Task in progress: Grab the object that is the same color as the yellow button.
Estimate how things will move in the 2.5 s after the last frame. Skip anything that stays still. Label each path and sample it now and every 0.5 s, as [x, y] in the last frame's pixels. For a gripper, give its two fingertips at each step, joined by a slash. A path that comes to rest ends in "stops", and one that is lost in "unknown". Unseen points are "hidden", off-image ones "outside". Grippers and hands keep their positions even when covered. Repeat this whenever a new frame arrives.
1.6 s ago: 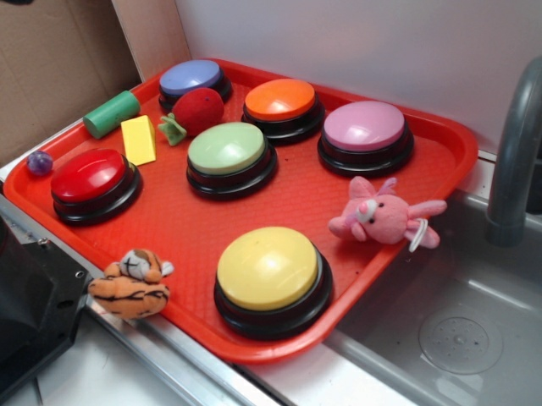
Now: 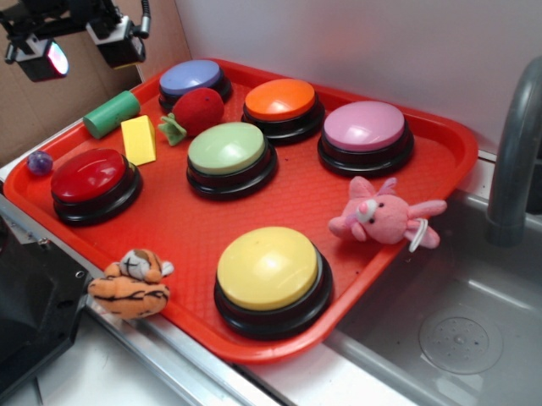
yellow wedge sponge: [139, 140] [139, 140] [139, 140] [139, 140] [135, 137] [118, 113]
red plush strawberry: [194, 114] [194, 114] [196, 112] [199, 110] [202, 109] [203, 107]
red button: [96, 186] [96, 186] [96, 186] [96, 186] [95, 185] [84, 182]
robot's right gripper: [65, 75]/[126, 63] [91, 100]/[149, 87] [105, 126]/[159, 113] [113, 143]/[166, 128] [121, 143]/[161, 131] [104, 105]/[146, 96]

